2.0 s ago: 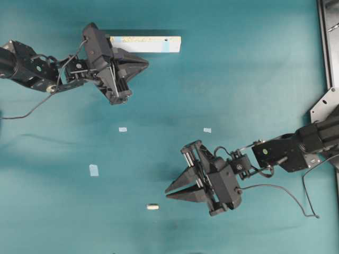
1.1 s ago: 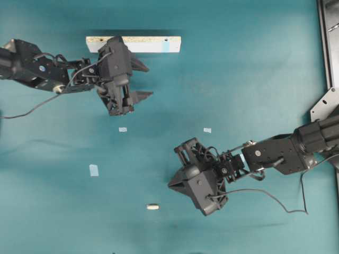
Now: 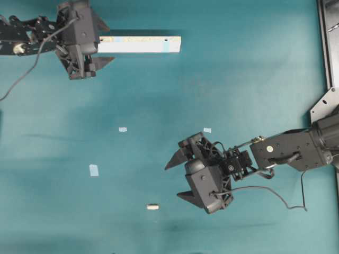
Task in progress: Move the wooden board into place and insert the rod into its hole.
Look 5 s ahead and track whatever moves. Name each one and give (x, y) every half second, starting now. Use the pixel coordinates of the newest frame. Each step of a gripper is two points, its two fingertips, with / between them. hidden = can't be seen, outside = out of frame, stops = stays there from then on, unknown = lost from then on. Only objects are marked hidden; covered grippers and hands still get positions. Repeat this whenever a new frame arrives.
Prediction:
white wooden board: (133, 44) (133, 44) (133, 44) (133, 43) (132, 41) (150, 55) (188, 95) (219, 116) (226, 125) stops
robot's left gripper: (108, 25)/(114, 61) (118, 21)/(124, 55) (124, 25)/(129, 58) (126, 39)/(128, 50) (126, 38)/(128, 48) (140, 54)/(142, 64) (176, 93)/(177, 103) (202, 114)/(202, 124) (217, 121)/(217, 131) (216, 122)/(217, 132) (219, 119)/(221, 144)
robot's right gripper: (180, 203)/(167, 167) (184, 201)/(172, 163) (185, 200)/(173, 162) (186, 200)/(174, 160) (192, 197)/(180, 156) (195, 191)/(183, 147) (201, 189)/(188, 144) (207, 187)/(193, 140) (208, 187)/(194, 139) (209, 186)/(196, 138) (210, 186)/(197, 139)

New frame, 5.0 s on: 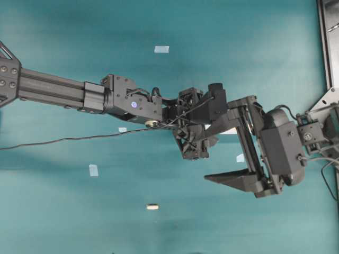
robot's left gripper: (219, 119)/(221, 143) (209, 118)/(211, 144) (189, 113)/(192, 139) (193, 119)/(194, 144) (193, 119)/(194, 144) (191, 119)/(193, 144) stops
robot's right gripper: (210, 186)/(197, 139) (211, 186)/(198, 139) (213, 184)/(200, 138) (213, 183)/(204, 140) (181, 204)/(181, 163) (160, 217)/(161, 179) (149, 221)/(150, 187) (145, 227)/(148, 195) (142, 225)/(145, 196) (146, 221)/(148, 197) (145, 218)/(147, 199)

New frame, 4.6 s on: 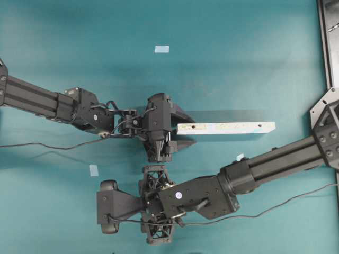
short wooden rod: hidden hidden hidden hidden hidden hidden (175, 156) (203, 138) (200, 132) (197, 126) (191, 125)
robot's left gripper: (190, 119)/(191, 144) (190, 119)/(191, 144) (190, 119)/(191, 144) (190, 120)/(191, 145) (190, 120)/(191, 145) (190, 120)/(191, 145) (191, 121)/(192, 146) (192, 123)/(193, 142) (192, 126)/(193, 136) stops
robot's right gripper: (145, 221)/(147, 198) (145, 216)/(147, 200) (146, 218)/(148, 205) (147, 212)/(147, 208) (138, 203)/(138, 199) (144, 185)/(144, 181) (179, 161)/(178, 156) (208, 137)/(207, 133) (210, 127)/(210, 123) (203, 130)/(202, 127) (193, 126)/(193, 122)

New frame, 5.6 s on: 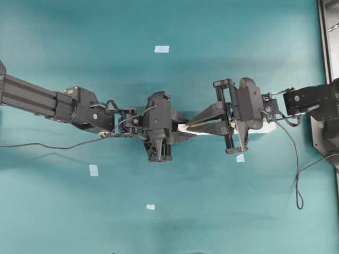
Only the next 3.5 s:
short wooden rod: (187, 126) (189, 126) (192, 126) (193, 126) stops
robot's right gripper: (190, 128)/(189, 125) (190, 129)/(190, 125) (194, 129)/(194, 125) (198, 129)/(198, 125) (200, 128)/(200, 125) (200, 129)/(199, 125) (201, 139)/(200, 110) unknown

